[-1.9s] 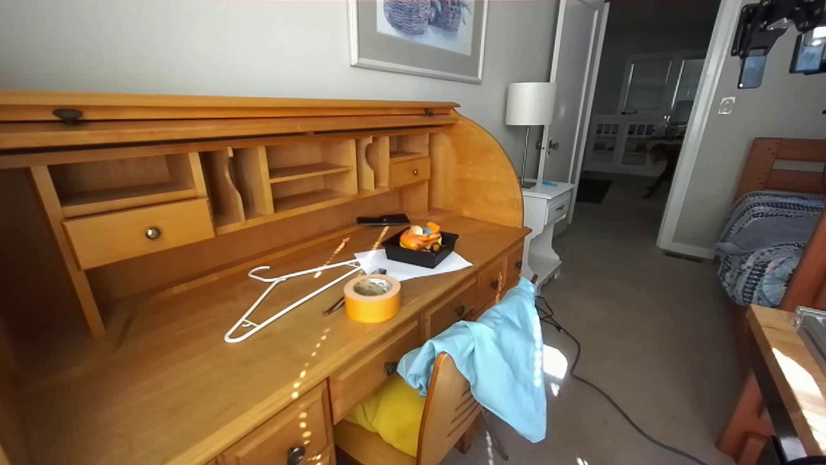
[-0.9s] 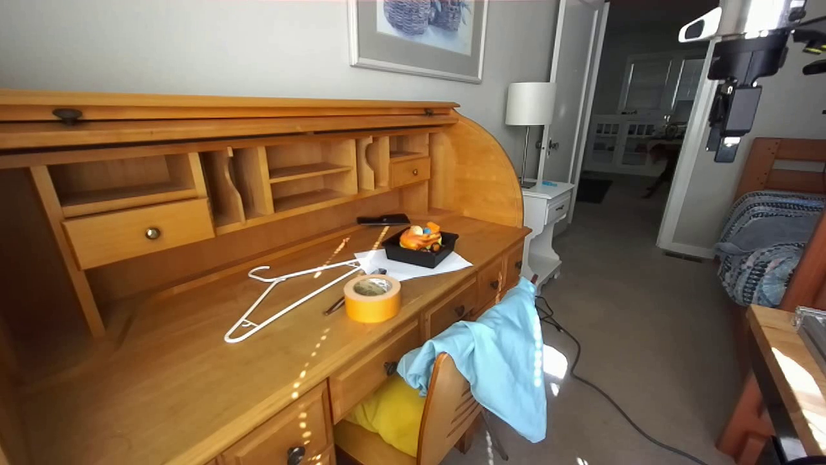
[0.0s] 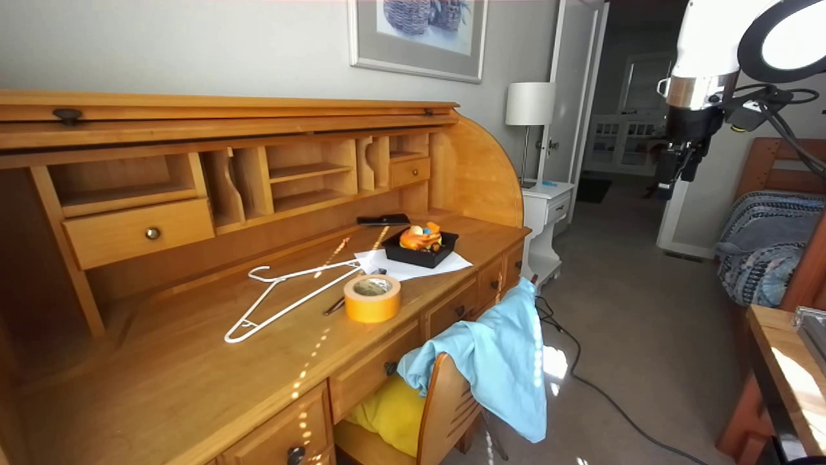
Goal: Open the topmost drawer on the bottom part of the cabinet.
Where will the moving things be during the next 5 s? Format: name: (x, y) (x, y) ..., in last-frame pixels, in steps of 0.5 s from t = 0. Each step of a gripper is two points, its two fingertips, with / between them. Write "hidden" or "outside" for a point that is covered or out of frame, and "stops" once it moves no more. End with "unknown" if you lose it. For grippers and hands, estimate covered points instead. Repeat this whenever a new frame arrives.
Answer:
gripper: (684, 179)/(663, 196) (669, 193)/(647, 211) (660, 226)/(635, 244) (657, 240)/(630, 258) (655, 251)/(633, 270) (639, 253)/(619, 270) (622, 269)/(602, 281) (606, 269)/(588, 280) (591, 271)/(574, 281) (572, 290)/(562, 299) (566, 286)/(558, 296)

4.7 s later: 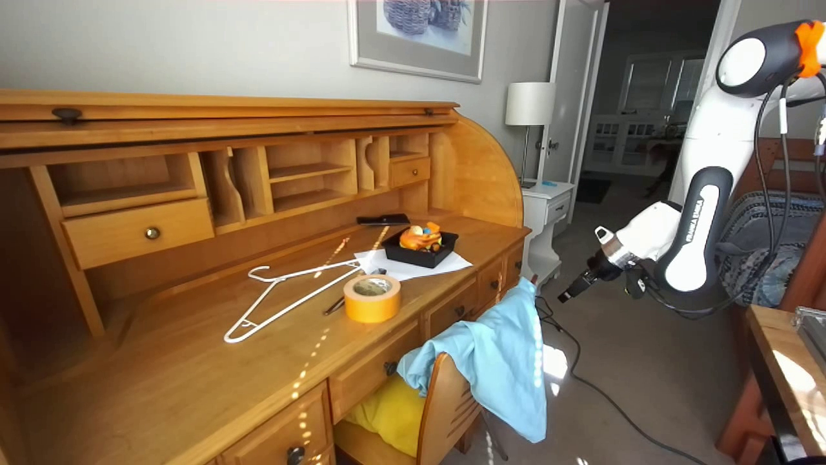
gripper: (571, 291)/(562, 301) (564, 281)/(555, 291) (558, 273)/(549, 284) (548, 270)/(537, 280) (542, 269)/(531, 279) (527, 274)/(518, 284) (514, 280)/(506, 289) (513, 279)/(504, 288) (510, 276)/(501, 285) (507, 270)/(498, 279) (506, 264)/(496, 272)

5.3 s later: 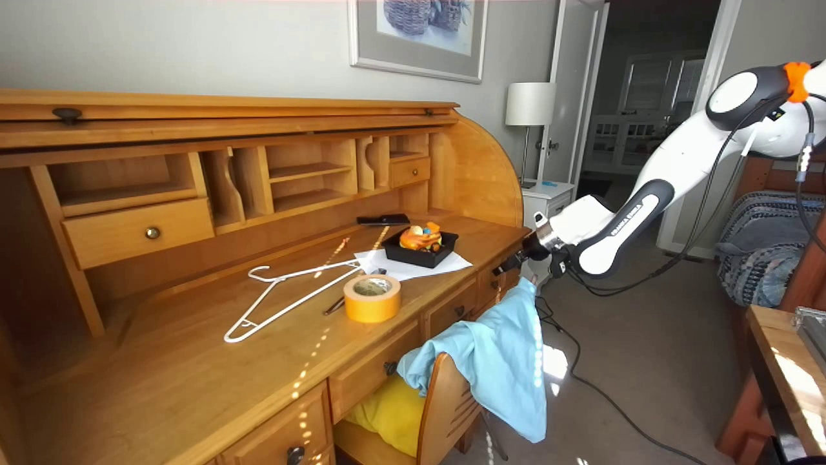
gripper: (507, 267)/(496, 275) (505, 279)/(496, 287) (503, 289)/(494, 298) (501, 294)/(493, 304) (501, 296)/(493, 305) (504, 295)/(496, 305) (504, 294)/(496, 305) (498, 295)/(491, 307) (502, 286)/(496, 300) (499, 282)/(492, 294) (497, 282)/(489, 295)

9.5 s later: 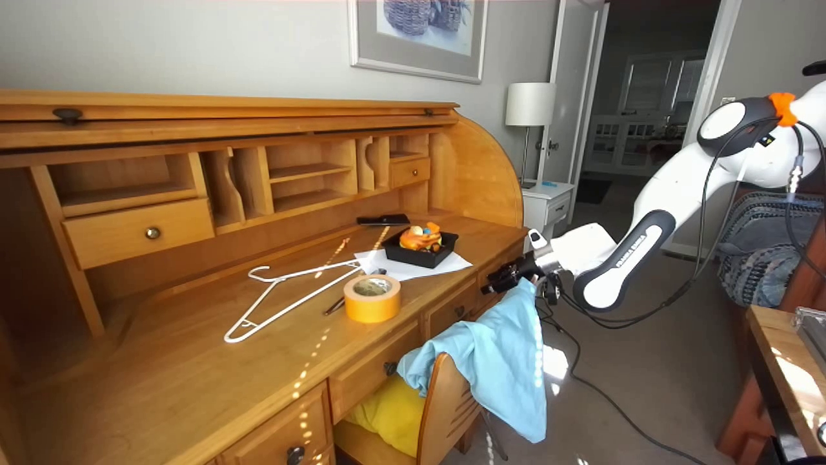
gripper: (489, 281)/(484, 293) (491, 280)/(486, 292) (501, 277)/(494, 289) (502, 283)/(495, 294) (502, 286)/(495, 298) (505, 285)/(497, 297) (503, 287)/(497, 296) (499, 293)/(498, 295) (499, 295)/(499, 295) (510, 302)/(509, 302) (513, 293)/(508, 300)

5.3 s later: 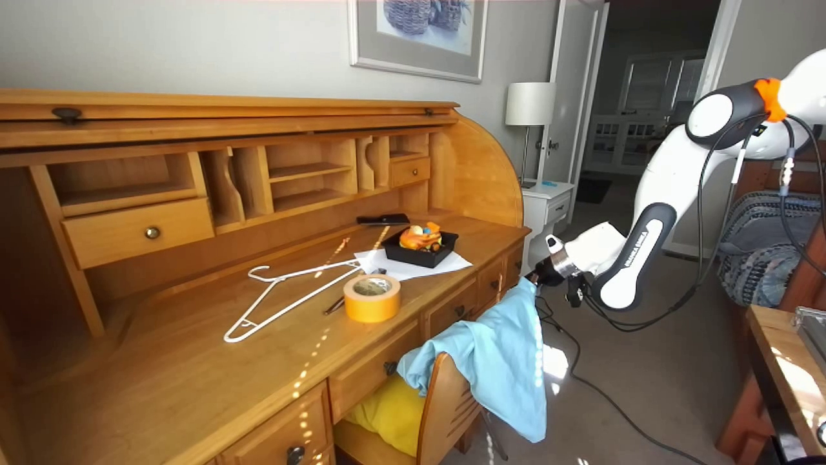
gripper: (513, 293)/(509, 300) (513, 293)/(509, 300) (514, 290)/(509, 298) (513, 262)/(502, 272) (516, 266)/(504, 276) (507, 270)/(496, 279) (507, 279)/(495, 289) (505, 277)/(494, 287) (505, 274)/(494, 285) (499, 279)/(492, 285) (498, 282)/(494, 286)

